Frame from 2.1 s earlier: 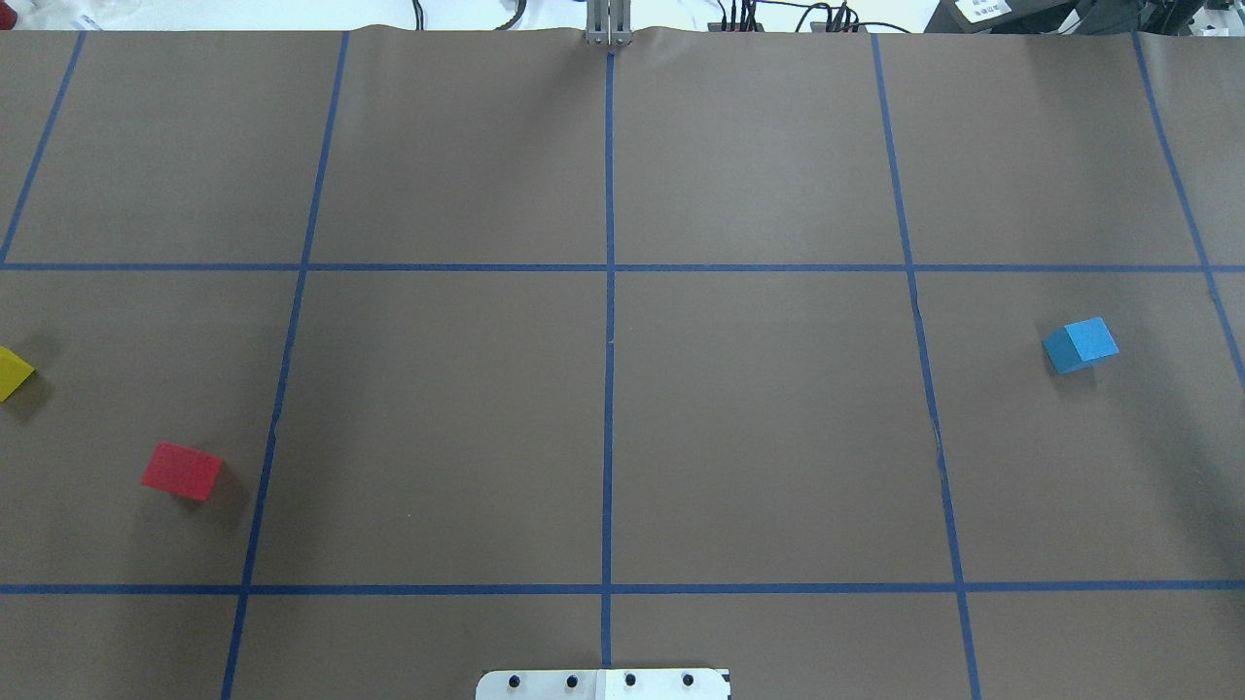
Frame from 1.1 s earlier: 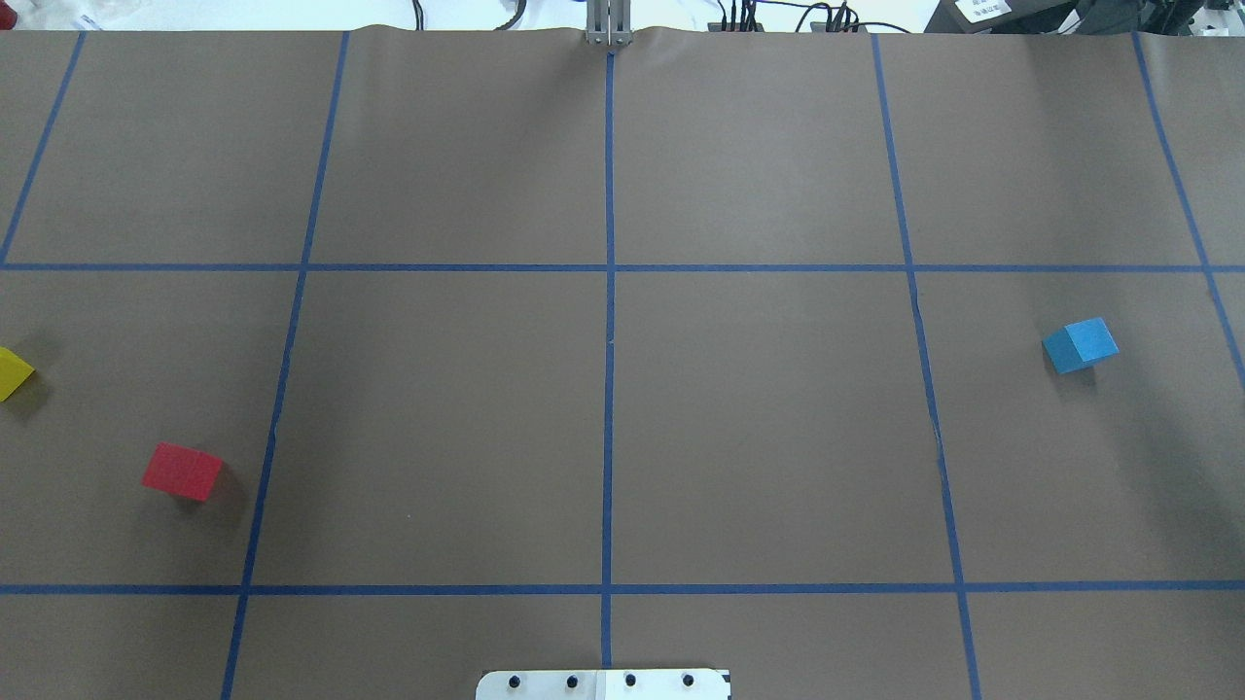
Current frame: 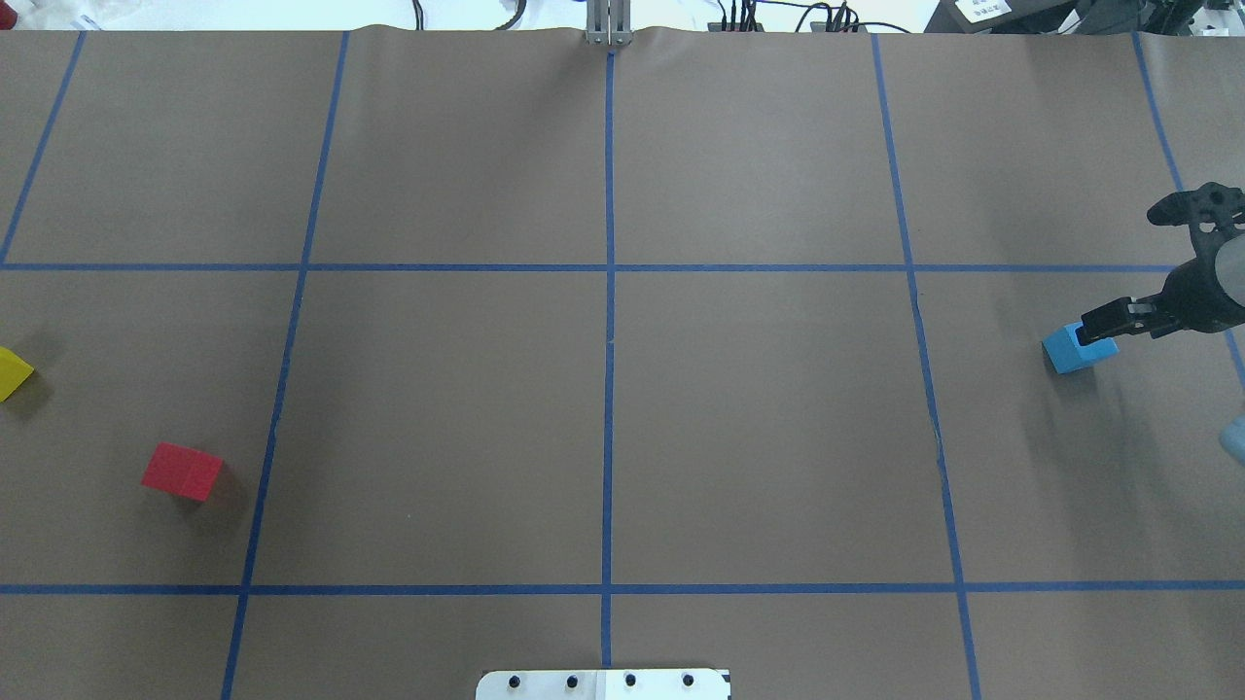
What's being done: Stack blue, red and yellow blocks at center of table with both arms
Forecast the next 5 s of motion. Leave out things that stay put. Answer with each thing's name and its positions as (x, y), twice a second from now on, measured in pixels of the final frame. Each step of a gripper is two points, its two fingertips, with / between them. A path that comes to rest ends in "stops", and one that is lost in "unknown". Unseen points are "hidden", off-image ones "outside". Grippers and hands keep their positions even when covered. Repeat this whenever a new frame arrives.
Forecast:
blue block: (1080, 346) (1080, 346) (1051, 339) (956, 269) (810, 273) (682, 290) (612, 320) stops
robot's left gripper: outside outside outside outside outside outside outside outside outside outside/(26, 265) (113, 338)/(181, 355)
robot's right gripper: (1080, 338)/(1147, 331) (1053, 353)/(1115, 343) (1040, 347)/(1077, 339) (943, 276)/(980, 268) (806, 261)/(846, 258) (647, 287)/(688, 290) (589, 326)/(629, 329) (583, 325)/(633, 329) (630, 213)/(703, 222) (856, 122)/(931, 120) (1090, 153)/(1159, 134)

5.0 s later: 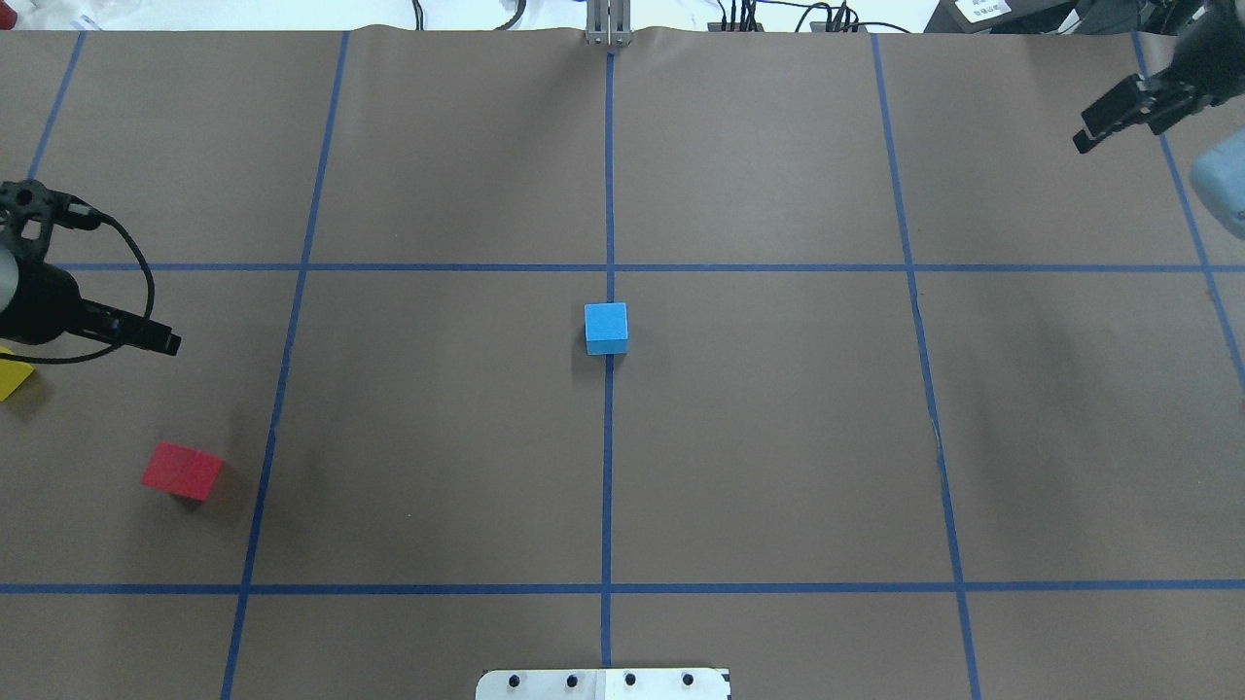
red block: (183, 471) (183, 471) (183, 472) (199, 464) (264, 423) (453, 341) (585, 303) (608, 311) stops
robot's left gripper: (105, 328)/(172, 345) (155, 408)/(221, 428) (155, 443)/(219, 464) (174, 460)/(212, 473) (232, 420)/(276, 430) (425, 333)/(473, 333) (565, 301)/(611, 297) (591, 311)/(634, 309) (587, 297)/(630, 298) stops
robot's right gripper: (1074, 146)/(1144, 129) (1159, 196)/(1226, 172) (1161, 198)/(1228, 174) (1162, 199)/(1229, 175) (1176, 208)/outside (1202, 204)/outside (1210, 208)/outside (1223, 214)/outside stops

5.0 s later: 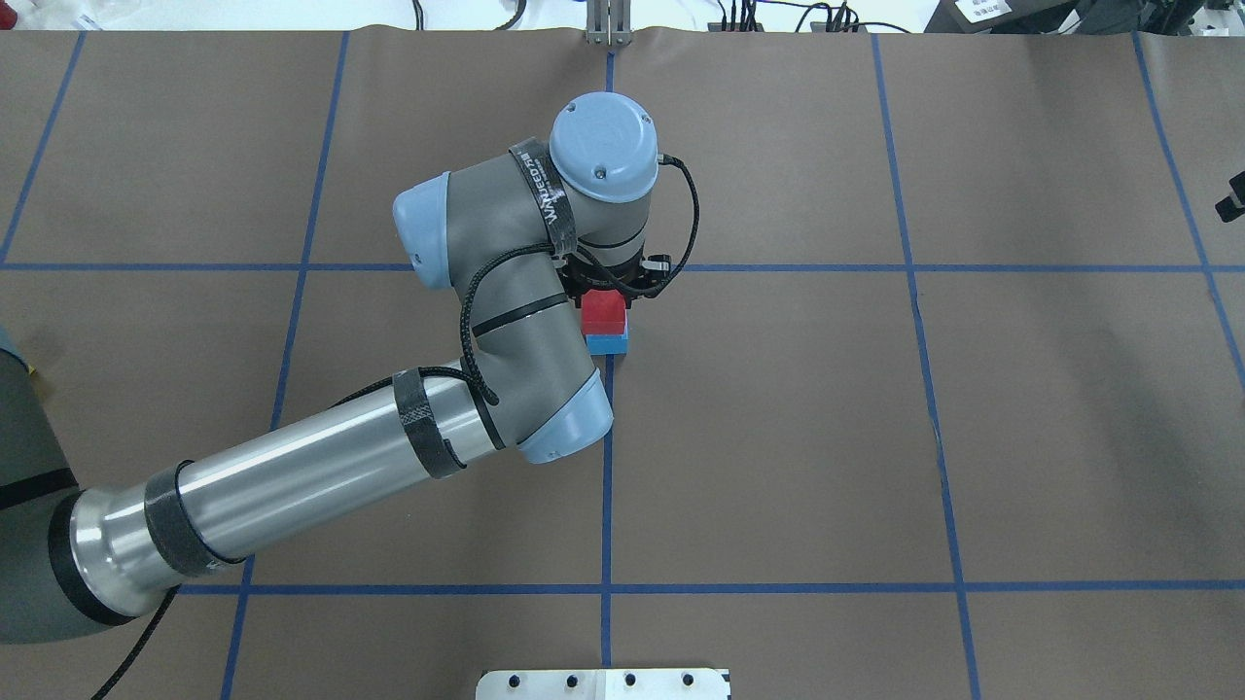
yellow block: (6, 373) (6, 373) (6, 373) (6, 373) (6, 373) (6, 373) (6, 373) (6, 373) (13, 363) (26, 344) (112, 251)
robot's left gripper: (584, 302)/(626, 303) (585, 302)/(628, 303) (571, 301)/(639, 303) (530, 273)/(605, 276) (293, 239)/(365, 258) (37, 272)/(95, 307) outside outside/(0, 402) outside/(19, 385) (10, 342)/(36, 361) (103, 237)/(140, 245)

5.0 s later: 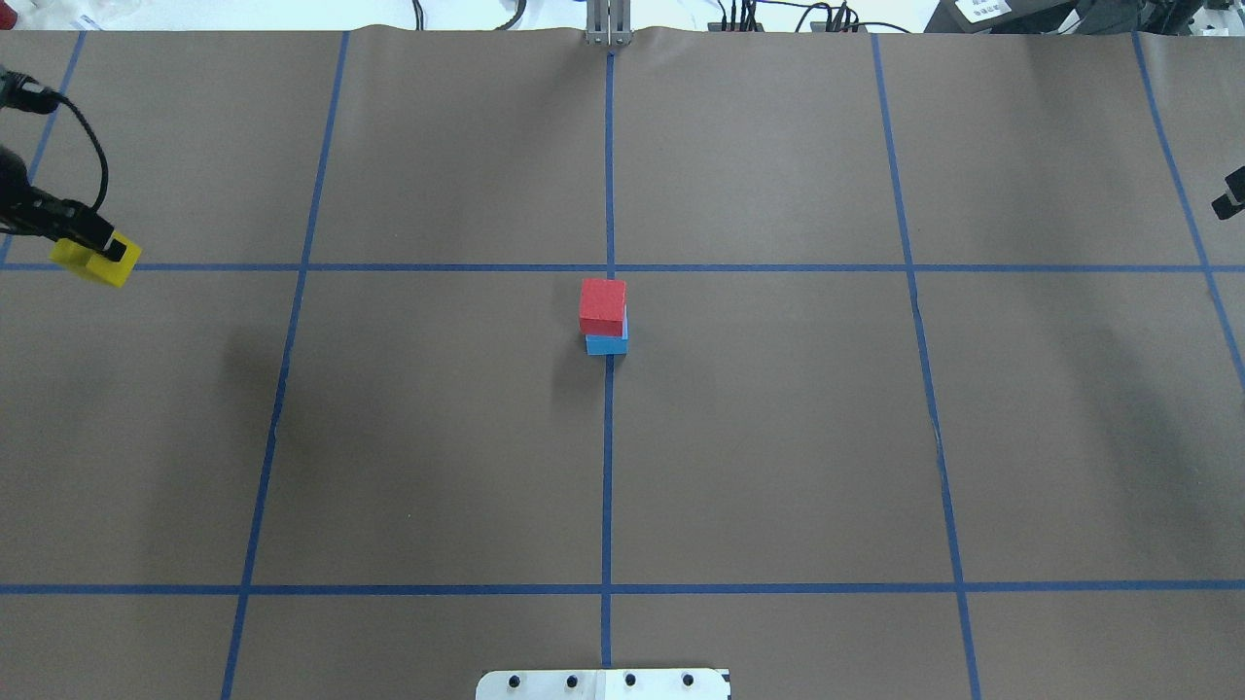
yellow block: (95, 255) (293, 211) (433, 241) (566, 280) (609, 298) stops
robot's left gripper: (91, 246)/(127, 255) (280, 202)/(323, 201) (495, 238)/(542, 232) (578, 278)/(624, 275) (589, 294)/(634, 294) (584, 290)/(629, 291) (583, 288)/(627, 289) (583, 289)/(629, 290) (574, 287)/(638, 288) (500, 244)/(580, 248) (225, 204)/(301, 225)
robot's right gripper: (1220, 212)/outside (1220, 212)/outside (1220, 212)/outside (1220, 213)/outside (1220, 213)/outside (1220, 213)/outside (1220, 214)/outside (1221, 214)/outside (1220, 214)/outside (1221, 215)/outside outside

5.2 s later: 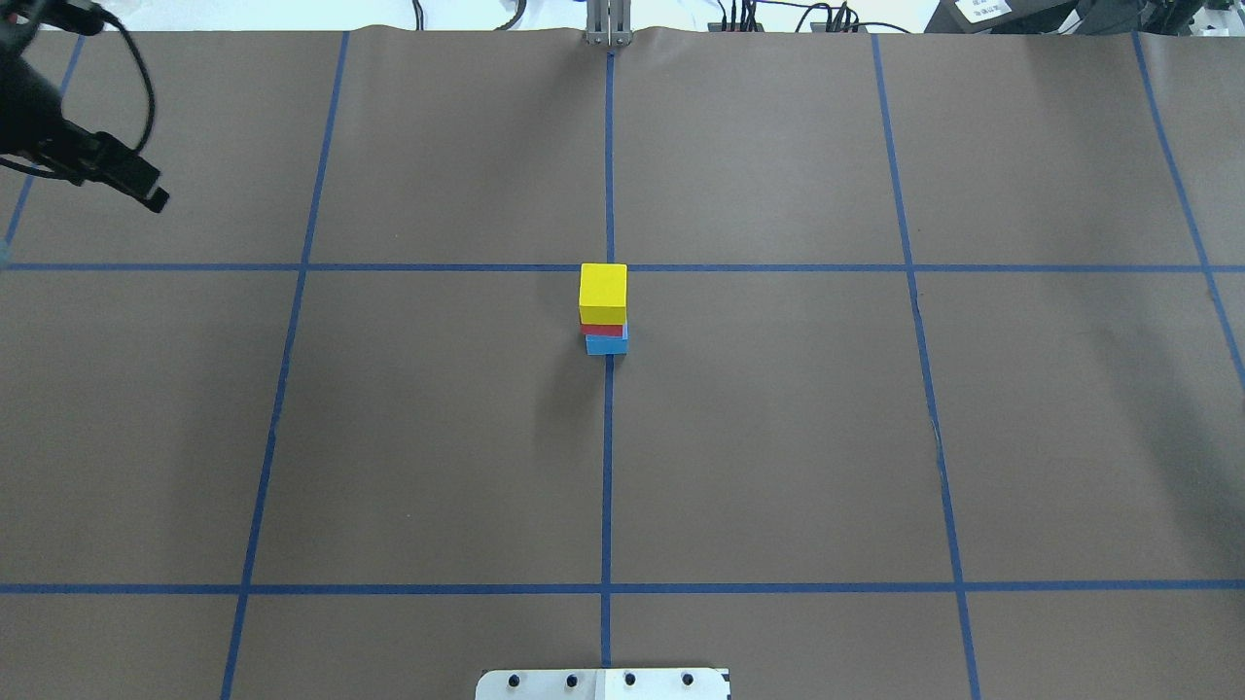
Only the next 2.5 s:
robot's left gripper: (87, 182)/(159, 207) outside outside outside outside outside

